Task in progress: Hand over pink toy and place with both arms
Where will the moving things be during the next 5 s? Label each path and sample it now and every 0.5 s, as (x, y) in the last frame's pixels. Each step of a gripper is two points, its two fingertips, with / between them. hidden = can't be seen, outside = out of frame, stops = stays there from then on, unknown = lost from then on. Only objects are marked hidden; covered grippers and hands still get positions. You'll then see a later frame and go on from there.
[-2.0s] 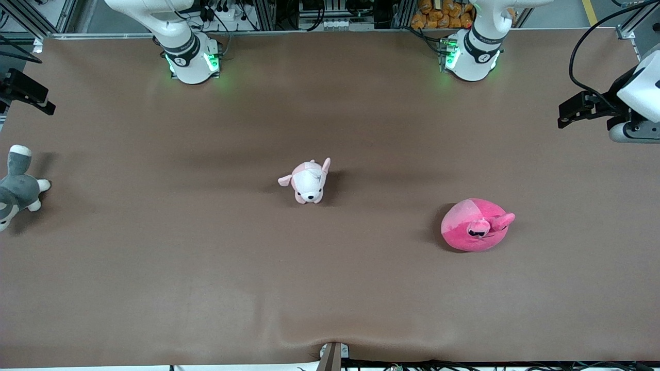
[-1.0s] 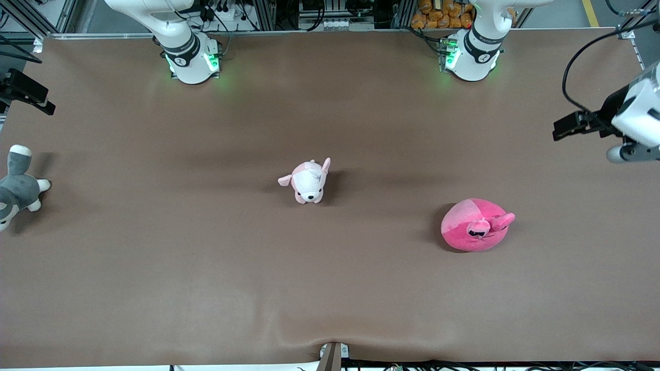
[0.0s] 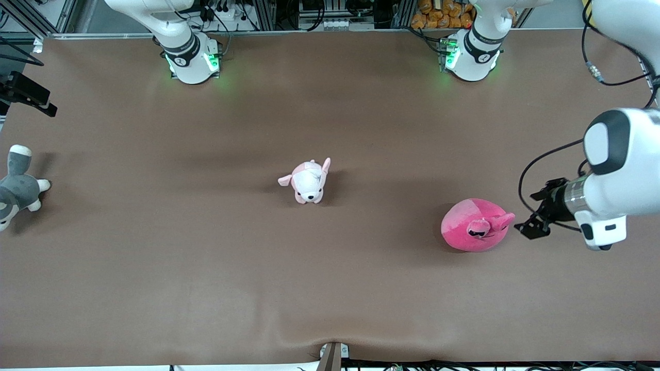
round pink plush toy: (475, 225) (475, 225) (475, 225) (476, 225) (477, 227) (481, 239) (443, 230) (383, 208) (339, 187) (329, 188) (326, 188)
robot's left gripper: (520, 226)/(535, 198) (510, 239)/(514, 207) (511, 236)/(509, 205) (507, 236)/(503, 208) (508, 229)/(507, 223) (502, 235)/(502, 230) (460, 223)/(459, 218) (388, 191)/(388, 186) (342, 170)/(342, 166) (331, 176)/(331, 171) (328, 176)/(328, 171)
robot's right gripper: (8, 111)/(54, 113) (9, 111)/(54, 113) (9, 111)/(54, 113) (15, 116)/(59, 118) (38, 140)/(79, 142) (66, 162)/(103, 163) (146, 171)/(171, 181) (232, 168)/(246, 195) (286, 168)/(294, 200) (299, 163)/(305, 189) (302, 175)/(304, 182)

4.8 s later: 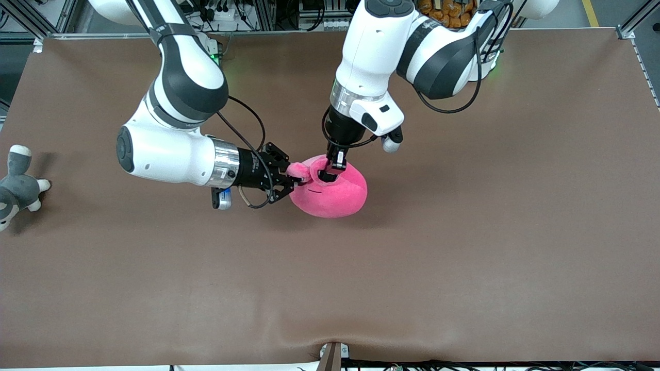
round pink plush toy: (328, 188) (322, 189) (278, 197) (202, 204) (150, 203) stops
robot's left gripper: (327, 175)/(327, 170) (328, 178)/(328, 171) (336, 192)/(339, 165) (402, 215)/(409, 183) (473, 221)/(485, 189) (521, 197)/(541, 170) (542, 166)/(574, 150) (543, 141)/(586, 139) (550, 118)/(596, 122) (560, 116)/(606, 121) (562, 118)/(608, 124)
robot's right gripper: (304, 172)/(305, 182) (300, 178)/(301, 183) (269, 194)/(270, 199) (162, 208)/(162, 213) (124, 196)/(124, 200) (124, 194)/(125, 198) (93, 192)/(102, 209) (69, 188)/(95, 200) (36, 147)/(78, 146) (44, 117)/(85, 115) (23, 111)/(68, 109)

